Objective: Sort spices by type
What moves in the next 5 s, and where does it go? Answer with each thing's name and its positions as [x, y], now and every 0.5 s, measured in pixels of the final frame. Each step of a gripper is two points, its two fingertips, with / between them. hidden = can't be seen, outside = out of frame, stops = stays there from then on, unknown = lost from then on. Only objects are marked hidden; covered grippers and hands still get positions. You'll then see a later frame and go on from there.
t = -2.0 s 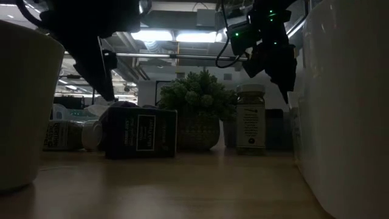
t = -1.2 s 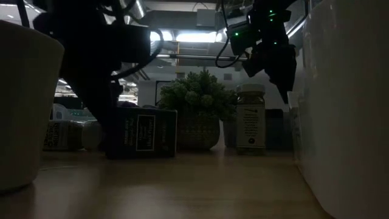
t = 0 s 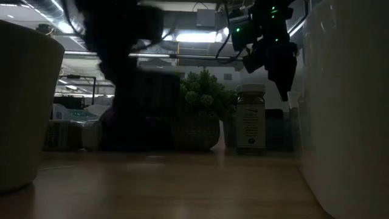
black pepper tin: [148, 94] [201, 38] [208, 42] [210, 42] [209, 43] [209, 46] [208, 49] [205, 52] [210, 44] [228, 49] [241, 61]
robot's left gripper: [132, 95]/[130, 88] [185, 47]/[185, 38] [193, 50]/[195, 44] [195, 51]/[197, 45] [195, 51]/[196, 45] [195, 51]/[196, 45] [197, 50]/[199, 45] [198, 48]/[200, 42] [203, 43]/[204, 37] [219, 34]/[219, 30] [238, 57]/[237, 56]
robot's right gripper: [285, 101]/[284, 103] [284, 66]/[282, 71] [239, 33]/[237, 39] [231, 34]/[226, 43] [224, 30]/[217, 44] [213, 26]/[207, 37] [223, 40]/[218, 51] [229, 49]/[223, 60] [244, 51]/[238, 59] [247, 12]/[244, 20] outside/[263, 8]

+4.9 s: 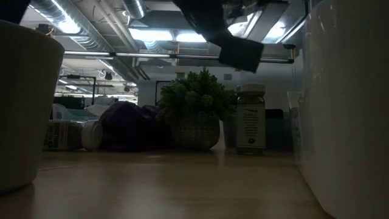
black pepper tin: [241, 54] [242, 90] hidden hidden hidden hidden hidden hidden hidden hidden hidden
robot's left gripper: [235, 51]/[235, 49] [237, 80]/[234, 82] [236, 97]/[230, 100] [245, 98]/[236, 102] [245, 102]/[234, 106] [246, 102]/[235, 107] [252, 102]/[242, 107] [252, 101]/[241, 107] [256, 100]/[245, 106] [257, 99]/[247, 105] [259, 97]/[245, 106]
robot's right gripper: outside/[259, 8] [277, 15]/[278, 23] [275, 42]/[276, 50] [272, 51]/[273, 59] [273, 50]/[273, 59] [276, 51]/[275, 60] [277, 50]/[275, 60] stops

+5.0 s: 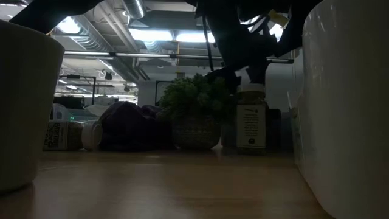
red spice tin: hidden hidden hidden hidden hidden hidden hidden hidden [272, 91] [293, 83] hidden
robot's left gripper: [259, 97]/[245, 106] [261, 93]/[247, 102] [242, 68]/[234, 74] [212, 48]/[205, 39] [200, 58]/[197, 50] [196, 62]/[193, 54] [200, 60]/[198, 52] [178, 40]/[177, 31] [154, 38]/[155, 31] [148, 63]/[149, 56] [151, 67]/[151, 59]
robot's right gripper: [278, 48]/[276, 59] [278, 48]/[275, 59] [275, 53]/[275, 60] [272, 67]/[278, 72] [261, 100]/[266, 102] [258, 121]/[263, 121] [259, 125]/[263, 125] [263, 116]/[267, 117] [264, 88]/[269, 90] [289, 75]/[295, 78] [328, 67]/[338, 69]

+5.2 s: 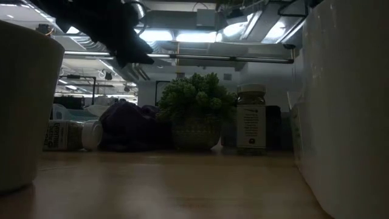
robot's left gripper: [153, 62]/[152, 53] [154, 55]/[151, 45] [154, 55]/[151, 45] [154, 55]/[150, 45] [154, 54]/[150, 45] [154, 55]/[150, 45] [153, 55]/[150, 46] [153, 55]/[150, 46] [151, 58]/[148, 48] stops
robot's right gripper: [340, 83]/[354, 86] [336, 108]/[350, 110] [334, 108]/[348, 110] [334, 108]/[354, 112] [324, 90]/[343, 97] [334, 58]/[350, 79] outside outside outside outside outside

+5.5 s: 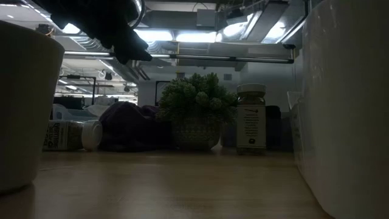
robot's left gripper: [151, 59]/[147, 50] [151, 59]/[147, 50] [151, 59]/[147, 50] [151, 59]/[147, 50] [151, 59]/[147, 50] [151, 59]/[147, 50] [150, 60]/[147, 50] [150, 60]/[147, 50] [150, 60]/[147, 50] [150, 59]/[147, 50] [148, 46]/[143, 38]

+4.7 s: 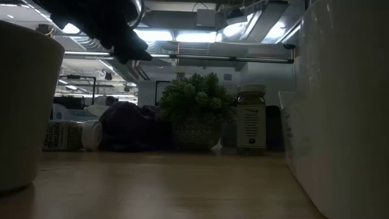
robot's left gripper: [151, 59]/[147, 50] [137, 44]/[133, 37] [110, 47]/[105, 41] [104, 56]/[99, 50] [94, 85]/[89, 79] stops

